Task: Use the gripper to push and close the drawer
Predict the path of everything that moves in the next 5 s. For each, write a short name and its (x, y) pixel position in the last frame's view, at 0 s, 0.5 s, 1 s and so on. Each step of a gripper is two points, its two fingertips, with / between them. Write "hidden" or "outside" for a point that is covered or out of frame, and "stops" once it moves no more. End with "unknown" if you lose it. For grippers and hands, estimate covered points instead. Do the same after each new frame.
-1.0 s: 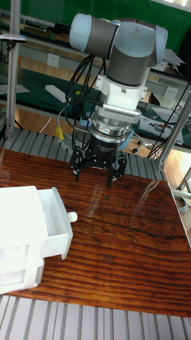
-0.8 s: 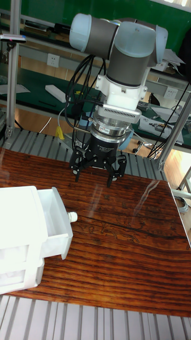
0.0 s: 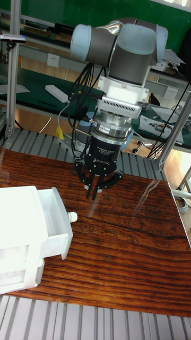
black two-finger gripper: (87, 198)/(93, 200) (92, 202)/(95, 202) (89, 203)/(93, 204) (77, 202)/(86, 207) (70, 206)/(81, 212) (67, 209)/(79, 215) (71, 213)/(82, 219) (69, 212)/(80, 219) (67, 211)/(78, 218) (64, 210)/(75, 217) (61, 210)/(72, 216)

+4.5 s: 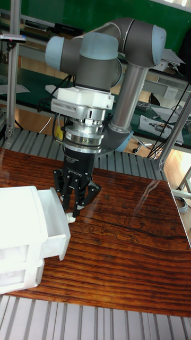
white plastic drawer with white knob: (52, 223) (50, 224) (49, 224) (47, 224) (46, 225) (45, 225) (44, 224) (40, 225) (37, 225) stops
black two-finger gripper: (64, 210)/(75, 217) (61, 210)/(72, 216) (58, 209)/(69, 216) (55, 210)/(66, 216) (53, 210)/(63, 216) (53, 211)/(61, 216) (52, 212)/(59, 215) (47, 211)/(55, 215) (41, 209)/(51, 216) (59, 205)/(66, 209) (76, 201)/(80, 202)

